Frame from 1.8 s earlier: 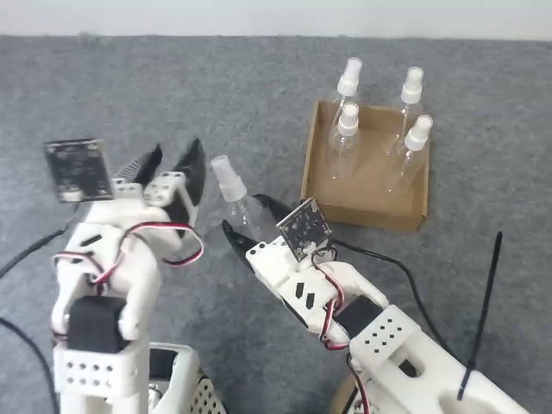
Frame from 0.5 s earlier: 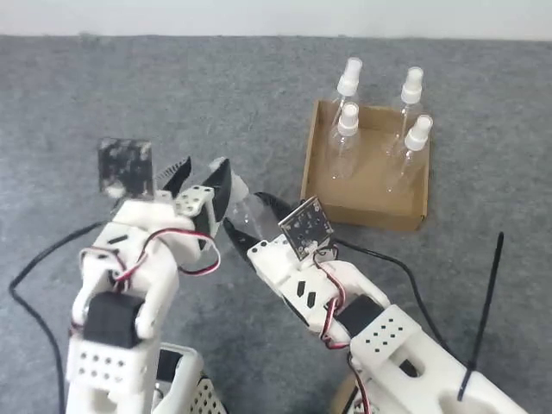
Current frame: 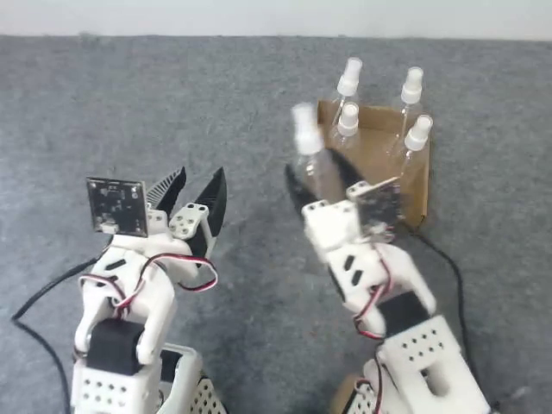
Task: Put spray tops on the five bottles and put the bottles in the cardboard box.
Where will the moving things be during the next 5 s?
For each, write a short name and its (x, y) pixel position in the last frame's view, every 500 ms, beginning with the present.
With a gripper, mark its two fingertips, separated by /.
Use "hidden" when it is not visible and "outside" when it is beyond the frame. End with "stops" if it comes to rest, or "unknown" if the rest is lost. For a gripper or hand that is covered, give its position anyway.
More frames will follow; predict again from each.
clear spray bottle with white top: (316, 161) (379, 122) (324, 137) (296, 154) (337, 157) (386, 142) (378, 141) (369, 144) (363, 150) (359, 156) (362, 158)
left gripper: (184, 166)/(222, 167) (220, 181)/(256, 188) (234, 182)/(279, 209) (244, 182)/(294, 220) (243, 182)/(292, 213) (241, 182)/(284, 201) (241, 182)/(278, 198) stops
right gripper: (287, 164)/(329, 148) (351, 119)/(398, 112) (297, 142)/(342, 130) (268, 160)/(312, 145) (308, 153)/(353, 140) (359, 129)/(404, 124) (353, 130)/(396, 126) (347, 137)/(387, 133) (342, 146)/(382, 142) (338, 154)/(377, 149) (342, 157)/(379, 152)

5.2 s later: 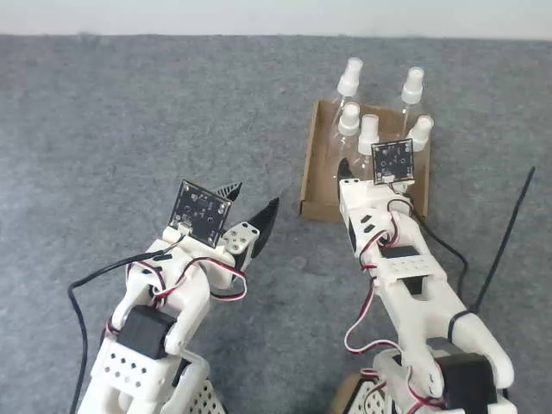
clear spray bottle with white top: (364, 159) (361, 160) (361, 162) (362, 162) (362, 162) (364, 161) (365, 163) (366, 165) (362, 168) (359, 170) (355, 173)
right gripper: (344, 157)/(381, 152) (341, 159)/(378, 153) (341, 160)/(379, 154) (342, 158)/(379, 153) (342, 158)/(379, 153) (343, 157)/(385, 153) (343, 159)/(389, 154) (342, 160)/(392, 154) (347, 155)/(400, 149) (351, 149)/(409, 143) (355, 143)/(417, 138)

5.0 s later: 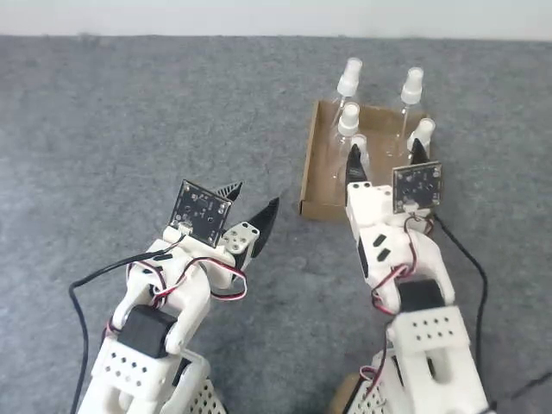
left gripper: (241, 182)/(279, 198) (197, 195)/(236, 203) (152, 209)/(193, 209) (133, 227)/(158, 226) (138, 248)/(152, 248) (144, 260)/(158, 261) stops
right gripper: (355, 143)/(417, 138) (365, 179)/(425, 172) (375, 214)/(432, 206) (402, 245)/(435, 238) (416, 267)/(431, 263) (423, 275)/(437, 274) stops

